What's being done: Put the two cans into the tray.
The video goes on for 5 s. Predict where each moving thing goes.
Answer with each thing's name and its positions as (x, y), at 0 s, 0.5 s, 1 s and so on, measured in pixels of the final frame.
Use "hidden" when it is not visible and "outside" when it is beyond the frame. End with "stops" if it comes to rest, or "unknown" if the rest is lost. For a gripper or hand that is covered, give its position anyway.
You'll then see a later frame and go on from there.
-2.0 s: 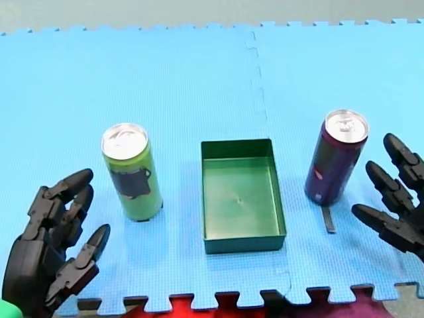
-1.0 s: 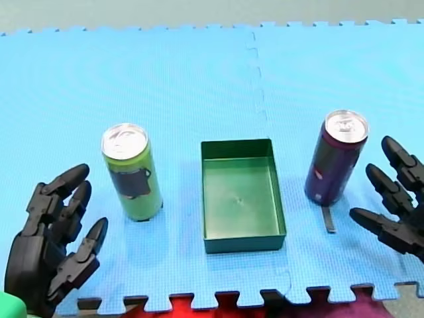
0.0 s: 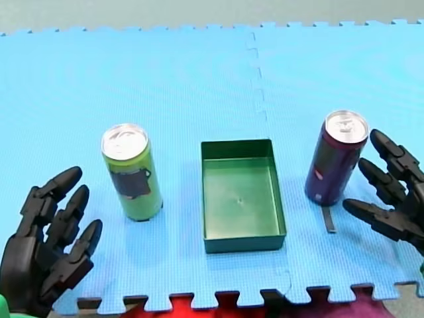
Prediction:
robot's right hand: (357, 181) (349, 173) (342, 169) (338, 169) (335, 165) (332, 162) (326, 165) (324, 164) (324, 164) (325, 169) (321, 169)

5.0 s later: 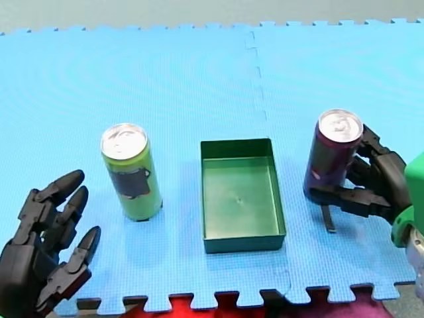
purple can: (333, 156) (330, 156) (329, 155) (335, 155) (334, 155) (335, 150) (339, 142) (339, 119) (336, 104) (333, 94) (324, 85)
robot's left hand: (78, 206) (78, 206) (79, 207) (79, 207) (79, 205) (77, 204) (77, 204) (81, 204) (89, 206) (92, 207) (88, 204)
robot's right hand: (321, 169) (318, 167) (319, 165) (324, 160) (317, 160) (312, 161) (320, 158) (310, 124) (310, 118) (309, 102) (291, 98)

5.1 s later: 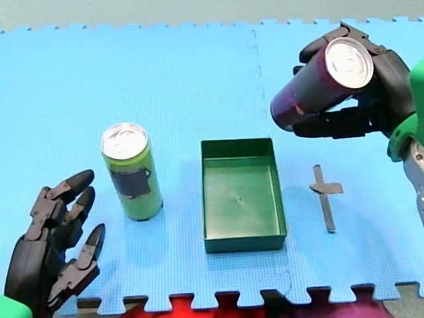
purple can: (322, 84) (291, 101) (267, 123) (257, 137) (251, 145) (254, 147) (259, 148) stops
robot's left hand: (86, 202) (79, 197) (78, 196) (79, 196) (79, 198) (80, 199) (80, 199) (78, 197) (79, 197) (80, 199) (82, 199)
robot's right hand: (288, 99) (260, 119) (243, 143) (233, 159) (232, 160) (237, 163) (239, 163) (241, 163) (244, 161) stops

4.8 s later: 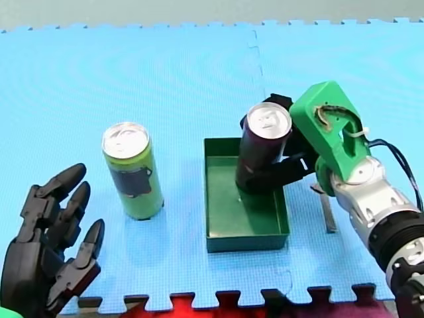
purple can: (262, 147) (258, 147) (250, 145) (247, 144) (248, 142) (255, 138) stops
robot's right hand: (245, 162) (245, 163) (242, 161) (244, 156) (246, 153) (258, 137) (262, 126) (273, 119) (278, 122) (290, 123) (321, 115)

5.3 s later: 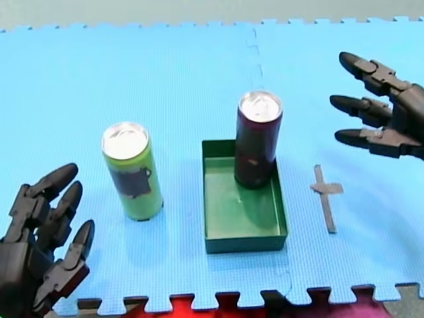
robot's left hand: (71, 199) (68, 198) (68, 189) (72, 186) (78, 195) (83, 182) (95, 174) (103, 176) (110, 168) (113, 168) (114, 175)
robot's right hand: (340, 115) (352, 137) (349, 146) (349, 150) (351, 148) (352, 146) (352, 146) (352, 145) (352, 144) (353, 142) (355, 140)

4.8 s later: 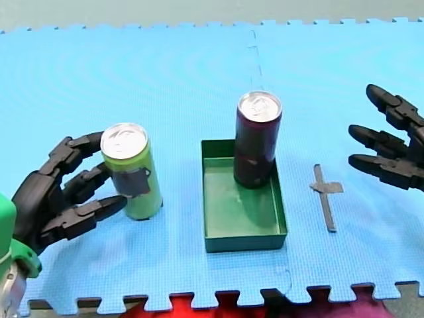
green can: (132, 171) (132, 171) (132, 171) (132, 171) (132, 171) (132, 171) (133, 170) (136, 168) (142, 165) (141, 167) (154, 168)
robot's left hand: (114, 171) (113, 171) (113, 167) (116, 167) (119, 167) (124, 162) (126, 159) (130, 157) (138, 152) (140, 157) (163, 161)
robot's right hand: (355, 140) (355, 139) (354, 139) (354, 139) (354, 138) (354, 137) (355, 137) (357, 135) (358, 133) stops

